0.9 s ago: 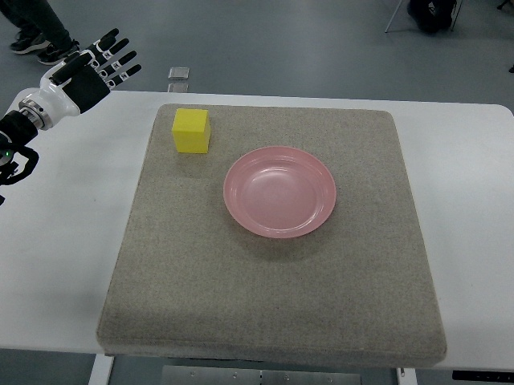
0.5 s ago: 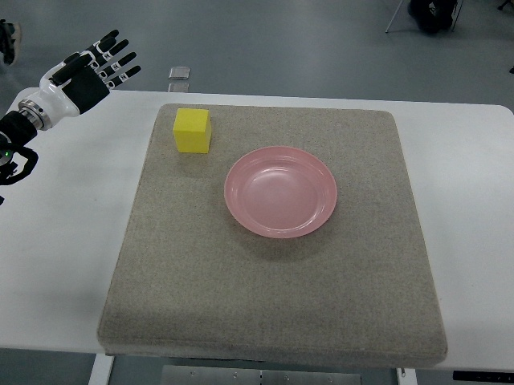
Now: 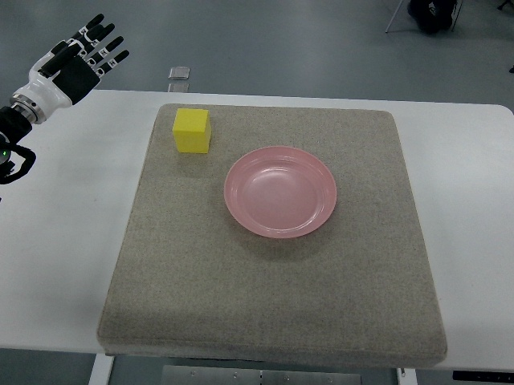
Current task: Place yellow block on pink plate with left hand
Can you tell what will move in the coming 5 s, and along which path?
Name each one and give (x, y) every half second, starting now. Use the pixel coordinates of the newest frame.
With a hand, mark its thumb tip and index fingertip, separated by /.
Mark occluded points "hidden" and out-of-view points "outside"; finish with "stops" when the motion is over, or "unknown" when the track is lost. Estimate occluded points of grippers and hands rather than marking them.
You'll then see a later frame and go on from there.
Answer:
yellow block: (192, 131) (192, 131) (192, 131) (192, 131) (192, 131) (192, 131) (196, 133) (220, 141) (248, 160) (272, 182) (274, 186)
white and black robot hand: (101, 27)/(102, 15) (116, 55)/(107, 28) (138, 89)/(142, 43) (164, 125)/(179, 69) (187, 147)/(205, 99) (195, 146)/(209, 112) (206, 148)/(217, 124) (226, 161)/(244, 136) (253, 181)/(276, 156) (275, 203)/(300, 178) (263, 192)/(293, 159)

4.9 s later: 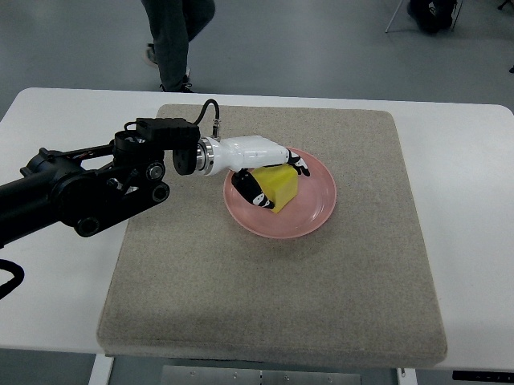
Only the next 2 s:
white and black robot hand: (273, 206)/(308, 175) (230, 143)/(242, 103) (190, 90)/(183, 46) (163, 71)/(159, 46) (155, 65)/(157, 48)

